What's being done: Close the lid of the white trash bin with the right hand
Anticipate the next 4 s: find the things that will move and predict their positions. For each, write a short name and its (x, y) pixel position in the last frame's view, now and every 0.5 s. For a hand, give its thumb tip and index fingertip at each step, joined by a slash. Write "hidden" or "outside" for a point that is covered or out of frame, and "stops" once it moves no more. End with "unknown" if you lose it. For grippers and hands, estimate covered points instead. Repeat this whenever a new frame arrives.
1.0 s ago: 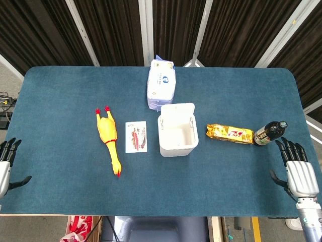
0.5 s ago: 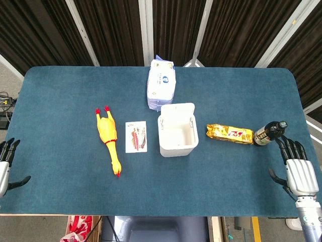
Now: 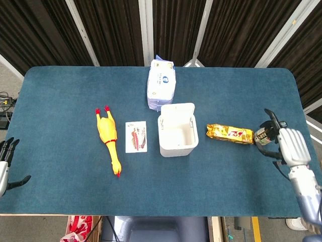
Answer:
white trash bin lid: (177, 113) (177, 113) (177, 113) (177, 113) (178, 117) (178, 125) (178, 131) stops
right robot hand: (256, 143)/(265, 109) (238, 115)/(236, 88) (217, 111)/(211, 92) (201, 113)/(192, 99) (190, 126)/(180, 112) (188, 141)/(177, 130) (187, 152)/(176, 141) (188, 152)/(177, 141) (221, 141)/(216, 114)

